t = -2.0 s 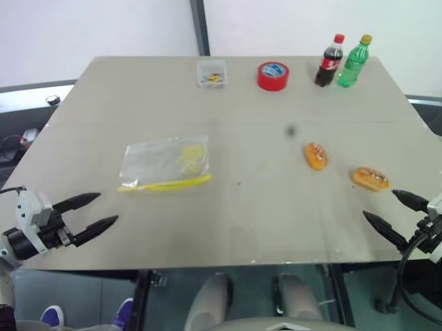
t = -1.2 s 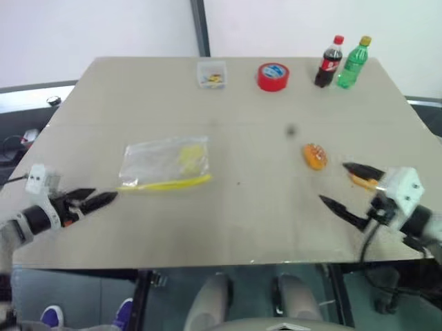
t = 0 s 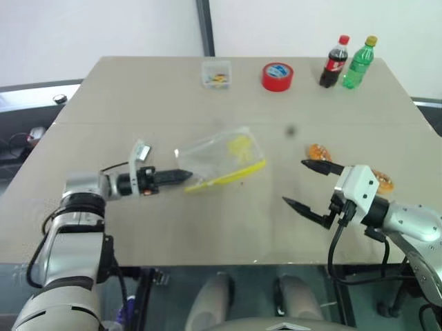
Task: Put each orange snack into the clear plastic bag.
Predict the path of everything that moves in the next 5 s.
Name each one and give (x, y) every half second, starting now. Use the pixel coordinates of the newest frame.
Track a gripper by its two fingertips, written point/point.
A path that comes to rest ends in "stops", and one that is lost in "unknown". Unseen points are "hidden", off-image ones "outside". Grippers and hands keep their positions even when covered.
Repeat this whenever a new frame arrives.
clear plastic bag with yellow zipper: (220, 159) (239, 154) (250, 147) (244, 142) (232, 140) (240, 134) (252, 127) (247, 128) (244, 126) (243, 130) (242, 144)
short orange bread roll: (320, 157) (317, 156) (317, 156) (315, 155) (315, 155) (314, 155) (313, 155) hidden hidden hidden (311, 152)
long orange bread roll: (376, 180) (372, 178) (372, 178) (370, 177) (370, 178) (369, 177) (372, 177) (372, 177) (372, 177) (368, 174) (365, 173)
left gripper: (190, 173)/(193, 174) (217, 161)/(212, 173) (235, 157)/(231, 164) (234, 148)/(232, 151) (226, 146)/(224, 149) (226, 138)/(231, 148) (231, 130)/(245, 152) (233, 133)/(244, 150) (224, 130)/(226, 134) (231, 132)/(232, 136) (231, 146)/(231, 150)
right gripper: (301, 161)/(282, 197) (301, 161)/(280, 196) (295, 158)/(275, 190) (280, 146)/(267, 174) (267, 133)/(263, 150) (271, 128)/(272, 134) (277, 119)/(277, 124) (274, 121)/(272, 128) (290, 128)/(283, 143) (266, 126)/(263, 129) (269, 143)/(266, 152)

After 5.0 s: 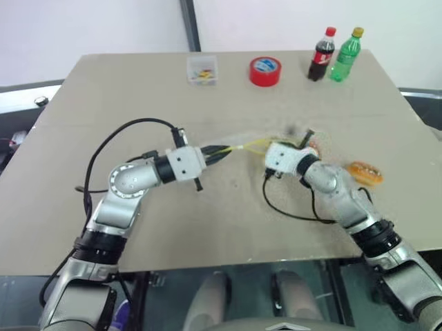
clear plastic bag with yellow zipper: (242, 144) (239, 139) (233, 130) (235, 130) (233, 132) (234, 140) (236, 143) (237, 146) (234, 150) (233, 150) (238, 147)
short orange bread roll: (311, 152) (311, 152) (310, 153) (302, 142) (264, 145) (263, 144) (251, 146) (241, 151) (238, 149) (242, 152) (244, 152)
left gripper: (231, 146)/(231, 150) (225, 144)/(226, 147) (218, 138)/(219, 141) (219, 137)/(220, 139) (226, 143)/(227, 146) (226, 164)/(227, 168) (230, 166)/(230, 169) (232, 162)/(232, 166) (237, 164)/(237, 168) (230, 161)/(230, 165) (225, 151)/(226, 154)
right gripper: (269, 143)/(266, 152) (265, 126)/(257, 154) (314, 142)/(299, 158) (309, 140)/(297, 150) (273, 143)/(261, 154) (269, 141)/(258, 152) (258, 144)/(247, 155) (249, 147)/(244, 163) (249, 146)/(245, 164) (260, 141)/(245, 163) (346, 150)/(325, 174)

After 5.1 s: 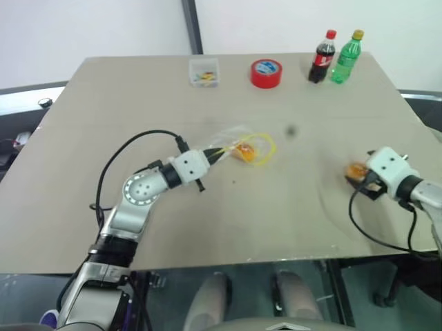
clear plastic bag with yellow zipper: (239, 146) (237, 146) (233, 146) (222, 148) (217, 149) (219, 149) (220, 148) (225, 143) (240, 128) (237, 146) (239, 150)
short orange bread roll: (244, 152) (242, 151) (241, 150) (239, 151) (234, 150) (234, 150) (231, 150) (235, 145) (248, 132) (235, 152) (236, 155)
long orange bread roll: (363, 174) (348, 163) (321, 153) (257, 155) (237, 156) (235, 154) (231, 153) (235, 146) (249, 126) (237, 137) (241, 142)
left gripper: (224, 148)/(225, 151) (223, 147)/(224, 150) (220, 147)/(222, 151) (217, 155)/(218, 158) (214, 156)/(216, 160) (208, 151)/(211, 154) (205, 145)/(207, 148) (205, 138)/(207, 141) (214, 117)/(217, 121) (227, 145)/(230, 148) (229, 146)/(231, 150)
right gripper: (367, 152)/(345, 177) (356, 151)/(339, 168) (326, 149)/(315, 160) (262, 150)/(253, 162) (243, 144)/(233, 161) (248, 138)/(236, 161) (266, 149)/(257, 167) (263, 143)/(261, 148) (289, 112)/(289, 117) (309, 153)/(307, 157) (247, 140)/(242, 158)

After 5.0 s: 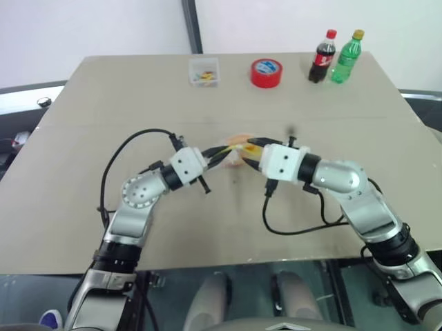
clear plastic bag with yellow zipper: (239, 150) (240, 151) (239, 152) (240, 152) (239, 150) (239, 146) (243, 138) (244, 136) (246, 135) (242, 135) (238, 135)
short orange bread roll: (236, 155) (237, 156) (239, 158) (239, 158) (237, 155) (239, 150) (253, 143) stops
left gripper: (229, 146)/(231, 150) (228, 148)/(230, 152) (227, 152)/(229, 155) (227, 152)/(230, 155) (228, 147)/(230, 151) (226, 137)/(228, 142) (218, 119)/(220, 123) (223, 115)/(225, 119) (228, 110)/(230, 115) (217, 115)/(219, 119) (210, 116)/(213, 120)
right gripper: (247, 140)/(242, 158) (239, 142)/(236, 160) (237, 148)/(236, 154) (237, 149)/(236, 153) (252, 143)/(251, 148) (281, 131)/(280, 136) (315, 113)/(312, 118) (302, 120)/(297, 132) (290, 128)/(281, 145) (283, 126)/(274, 146) (279, 127)/(275, 138)

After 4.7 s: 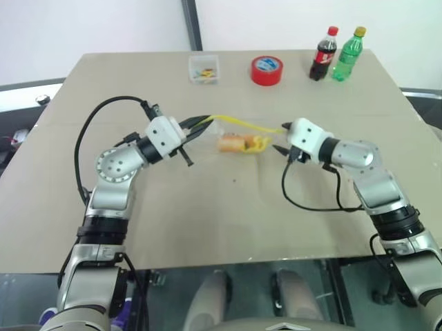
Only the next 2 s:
clear plastic bag with yellow zipper: (239, 134) (238, 136) (250, 110) (261, 140) (268, 159)
short orange bread roll: (252, 143) (253, 143) (275, 123) (282, 138) (286, 147)
long orange bread roll: (233, 143) (234, 146) (251, 126) (261, 142) (267, 152)
left gripper: (211, 116)/(213, 119) (210, 117)/(212, 120) (221, 82)/(223, 85) (229, 139)/(233, 153) (216, 175)/(225, 205)
right gripper: (281, 125)/(272, 145) (278, 128)/(277, 134) (296, 90)/(295, 95) (306, 142)/(300, 156) (329, 175)/(314, 205)

